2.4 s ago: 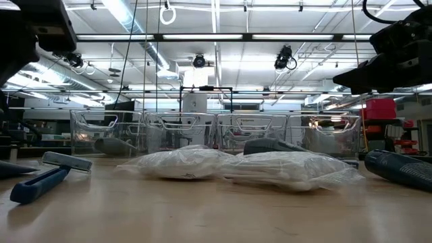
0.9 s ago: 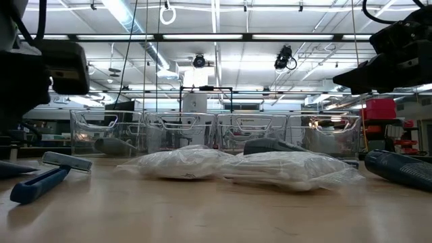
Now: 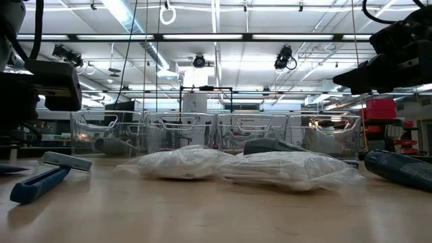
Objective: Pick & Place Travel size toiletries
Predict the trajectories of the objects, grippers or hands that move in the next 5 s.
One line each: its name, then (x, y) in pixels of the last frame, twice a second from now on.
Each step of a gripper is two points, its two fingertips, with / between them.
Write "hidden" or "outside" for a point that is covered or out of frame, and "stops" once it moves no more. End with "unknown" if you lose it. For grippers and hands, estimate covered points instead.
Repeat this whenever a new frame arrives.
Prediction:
dark toiletry tube: (1, 169) (1, 169) (0, 169) (7, 127) (15, 85) (117, 9) (185, 20) (211, 44) (220, 46) (233, 37) (238, 33)
robot's left gripper: outside outside outside outside (16, 55)/outside outside (230, 1)/outside (239, 35)/(233, 29) (240, 41)/(237, 35) (254, 20)/(255, 13) (253, 19)/(255, 12)
robot's right gripper: (333, 82)/(333, 82) (333, 82)/(333, 83) (334, 82)/(333, 83) (334, 82)/(333, 83) (333, 82)/(333, 83) (333, 82)/(333, 83) (333, 82)/(333, 83) (333, 82)/(333, 83) (334, 82)/(333, 83) (332, 77)/(332, 77) (325, 63)/(325, 64)

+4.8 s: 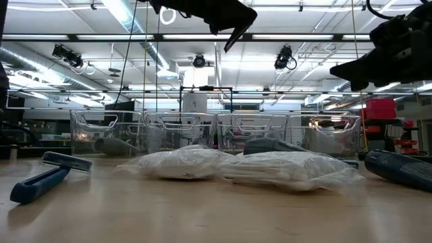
dark toiletry tube: (237, 34) (240, 30) (242, 24) (239, 11) (235, 3) (234, 0) (232, 1) (231, 3) (230, 6) (229, 7) (227, 9)
robot's left gripper: (252, 20)/(254, 14) (254, 16)/(255, 10) (254, 10)/(256, 3) outside outside outside outside outside outside outside outside
robot's right gripper: (330, 73)/(329, 73) (323, 50)/(323, 51) (310, 43)/(310, 44) (301, 38)/(302, 39) (291, 32)/(292, 32) (279, 9)/(279, 9) (261, 11)/(262, 12) (247, 12)/(252, 15) (244, 22)/(253, 29) (238, 21)/(247, 29) (223, 18)/(231, 26)

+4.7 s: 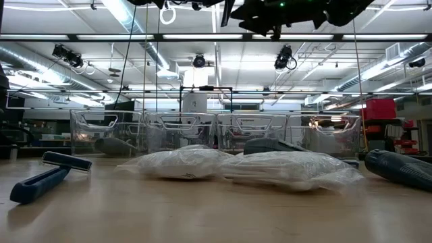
dark toiletry tube: (228, 8) (227, 10) (227, 12) (228, 14) (228, 14) (228, 14) (228, 14) (228, 15) (227, 17) (227, 22) (227, 35)
robot's left gripper: outside outside outside (233, 1)/outside (233, 1)/outside (233, 1)/outside (233, 1)/outside (232, 1)/outside outside outside outside
robot's right gripper: (230, 16)/(239, 25) (221, 17)/(230, 26) (221, 19)/(227, 25) (222, 22)/(226, 26) (223, 23)/(225, 25) (223, 23)/(225, 25) (223, 24)/(225, 25) (224, 24)/(224, 25) (224, 27)/(225, 27) (225, 33)/(226, 34) (227, 46)/(228, 46)

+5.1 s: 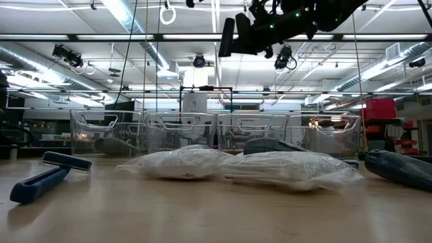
dark toiletry tube: (227, 38) (228, 53) (229, 56) (229, 59) (231, 63) (234, 67) (240, 76) (241, 80) (240, 76) (239, 71) (238, 69)
robot's right gripper: (227, 49)/(228, 50) (230, 63)/(231, 64) (232, 67)/(233, 68) (232, 68)/(232, 68) (234, 74)/(235, 75) (237, 76)/(238, 77) (244, 85)/(244, 85) (245, 87)/(246, 88) (242, 79)/(243, 80) stops

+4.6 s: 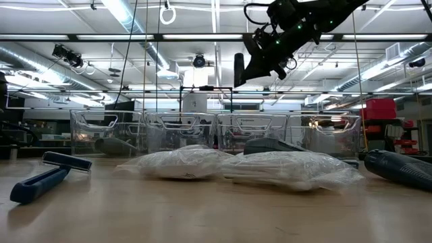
dark toiletry tube: (239, 70) (237, 68) (235, 71) (232, 94) (232, 119) (233, 122) (235, 124) (237, 128) (241, 137) (244, 144) (244, 144)
robot's right gripper: (242, 77)/(243, 78) (240, 78)/(241, 79) (237, 70)/(238, 71) (233, 106)/(233, 106) (238, 124)/(238, 125) (241, 127)/(241, 128) (242, 129)/(243, 129) (242, 129)/(243, 129) (242, 129)/(248, 132) (240, 102)/(246, 106) (235, 80)/(238, 84)

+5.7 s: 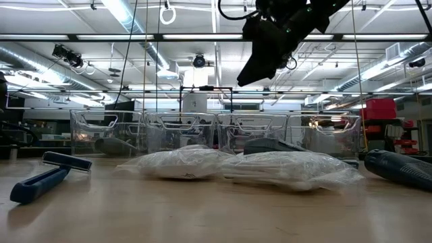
robot's right gripper: (240, 81)/(240, 85) (245, 75)/(243, 80) (268, 85)/(263, 91) (332, 101)/(312, 108) (354, 111)/(331, 115) (354, 136)/(327, 136) (352, 160)/(327, 156) (345, 161)/(324, 157) (345, 164)/(325, 161) (343, 167)/(331, 165) (345, 167)/(337, 166)

